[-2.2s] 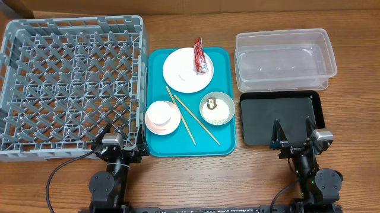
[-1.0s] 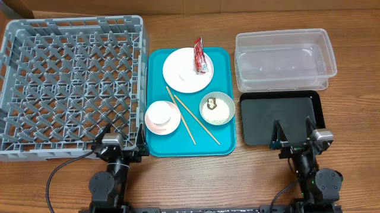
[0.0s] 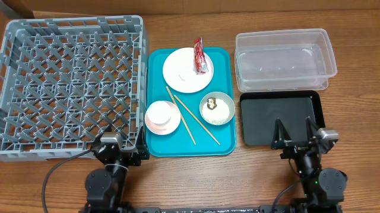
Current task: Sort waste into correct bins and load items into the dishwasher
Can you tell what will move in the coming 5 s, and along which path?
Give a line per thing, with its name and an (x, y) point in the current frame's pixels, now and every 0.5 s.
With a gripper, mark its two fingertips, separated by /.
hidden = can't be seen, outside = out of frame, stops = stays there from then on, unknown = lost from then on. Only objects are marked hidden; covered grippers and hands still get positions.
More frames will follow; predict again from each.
robot's left gripper: (111, 128)/(142, 127) (107, 125)/(139, 122) (106, 126)/(139, 123) (105, 128)/(137, 124) (95, 128)/(126, 119) stops
robot's right gripper: (278, 119)/(308, 118) (280, 103)/(311, 105) (274, 93)/(304, 97) (264, 87)/(293, 88) (224, 61)/(254, 56) (183, 69)/(206, 61) (171, 82)/(191, 70) (179, 80)/(192, 71) (186, 78)/(189, 76) (191, 73)/(191, 73) (243, 44)/(244, 44)

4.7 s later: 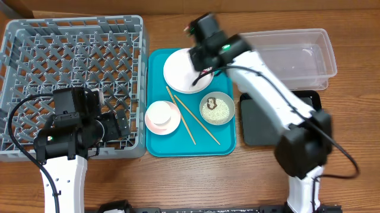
red wrapper: (202, 56) (202, 56) (202, 56) (202, 56) hidden hidden hidden hidden (273, 80) (273, 80) hidden
robot's right gripper: (203, 55)/(203, 55) (251, 43)/(260, 45) (216, 39)/(233, 40) (193, 60)/(206, 57) (198, 66)/(205, 65) (205, 75)/(205, 75) (227, 43)/(227, 43) (267, 49)/(273, 52) (279, 58)/(299, 69) (284, 85)/(306, 96) (224, 103)/(244, 101)

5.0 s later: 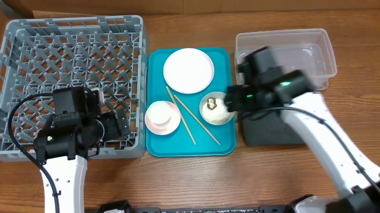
grey bowl: (217, 108) (217, 108) (217, 108) (219, 106) (232, 101) (256, 108) (259, 111) (261, 107) (263, 104) (264, 102) (266, 99)
white rice: (216, 111) (216, 111) (216, 111) (219, 109) (232, 104) (261, 109) (271, 120) (269, 124) stops
brown food scrap: (211, 104) hidden hidden hidden hidden (258, 105) hidden (276, 127) stops
robot's right gripper: (224, 103)/(244, 101) (191, 108)/(207, 104) (196, 111)/(203, 110) (203, 111)/(203, 111) (214, 99)/(214, 99) (245, 99)/(245, 99) (257, 101)/(257, 101) (263, 96)/(263, 96) (278, 89)/(278, 89) (284, 87)/(284, 87) (271, 87)/(271, 87)

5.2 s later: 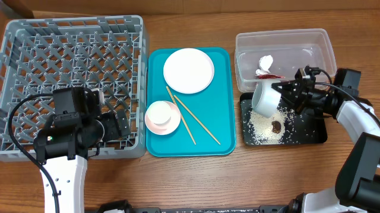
grey bowl: (266, 98) (245, 87) (223, 76) hidden (207, 102) stops
white cup: (159, 113) (159, 113) (159, 113) (159, 113) (159, 113) (159, 113) (159, 113) (167, 105) (181, 91) (196, 76) (184, 79)
robot's left gripper: (96, 130)/(127, 121) (96, 130)/(127, 121) (96, 130)/(127, 121) (96, 130)/(127, 121) (96, 130)/(127, 121) (97, 130)/(127, 121) (97, 130)/(127, 121) (97, 130)/(127, 121) (97, 130)/(127, 121) (117, 111)/(144, 106) (161, 86)/(179, 95)
robot's right gripper: (270, 87)/(270, 87) (244, 94)/(244, 94) (211, 97)/(211, 97) (194, 97)/(194, 97) (192, 113)/(198, 110) (178, 102)/(189, 97) (170, 113)/(181, 109) (171, 116)/(174, 115) (182, 107)/(182, 107) (210, 77)/(210, 77) (193, 84)/(193, 84)

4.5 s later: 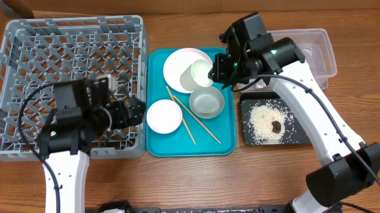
white cup: (197, 75) (183, 79) (174, 81) (174, 80) (173, 81) (174, 79) (157, 81) (140, 82) (120, 93) (98, 111) (90, 118)
robot's left gripper: (121, 108)/(147, 104) (163, 85)/(180, 94) (173, 83)/(182, 95) (174, 83)/(182, 96) (172, 81)/(179, 94) (172, 79)/(178, 92) (165, 75)/(174, 86) (142, 82)/(155, 85) (81, 118)/(99, 110) (74, 129)/(91, 118) (80, 128)/(98, 117)
robot's right gripper: (209, 77)/(209, 77) (192, 84)/(192, 84) (186, 85)/(186, 85) (187, 85)/(187, 85) (187, 87)/(187, 87) (187, 87)/(187, 87) (189, 85)/(193, 87) (216, 81)/(224, 85) (269, 89)/(279, 93) (275, 89)/(284, 93) (275, 90)/(285, 93)

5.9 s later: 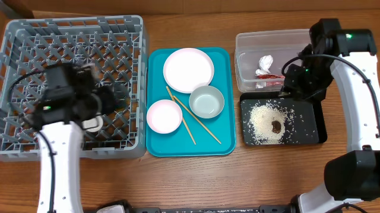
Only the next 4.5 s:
small pink bowl: (164, 117) (164, 117) (164, 117) (161, 121) (164, 109) (135, 79) (116, 72) (115, 74) (108, 82) (106, 91)
robot's left gripper: (104, 103)/(131, 94) (158, 109)/(182, 112) (172, 126)/(186, 130) (177, 128)/(178, 128) (179, 111)/(179, 111) (152, 78)/(152, 78) (122, 70)/(122, 70) (118, 70)/(118, 70) (102, 86)/(107, 81) (93, 97)/(106, 84)
robot's right gripper: (281, 95)/(295, 100) (289, 91)/(318, 106) stops

